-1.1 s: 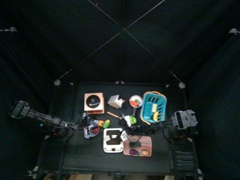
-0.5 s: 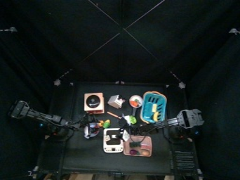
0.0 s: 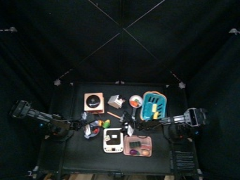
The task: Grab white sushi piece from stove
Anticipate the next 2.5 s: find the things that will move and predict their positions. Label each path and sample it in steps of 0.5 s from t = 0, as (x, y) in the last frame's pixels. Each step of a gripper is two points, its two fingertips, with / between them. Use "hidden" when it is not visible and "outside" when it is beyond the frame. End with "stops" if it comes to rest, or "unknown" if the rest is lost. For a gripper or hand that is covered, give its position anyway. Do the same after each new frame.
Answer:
robot's left gripper: (99, 121)/(100, 129) (103, 128)/(103, 137) (105, 134)/(106, 143) (106, 134)/(108, 143) stops
robot's right gripper: (119, 131)/(121, 125) (123, 128)/(123, 121) (129, 131)/(128, 124) (132, 129)/(131, 122) stops

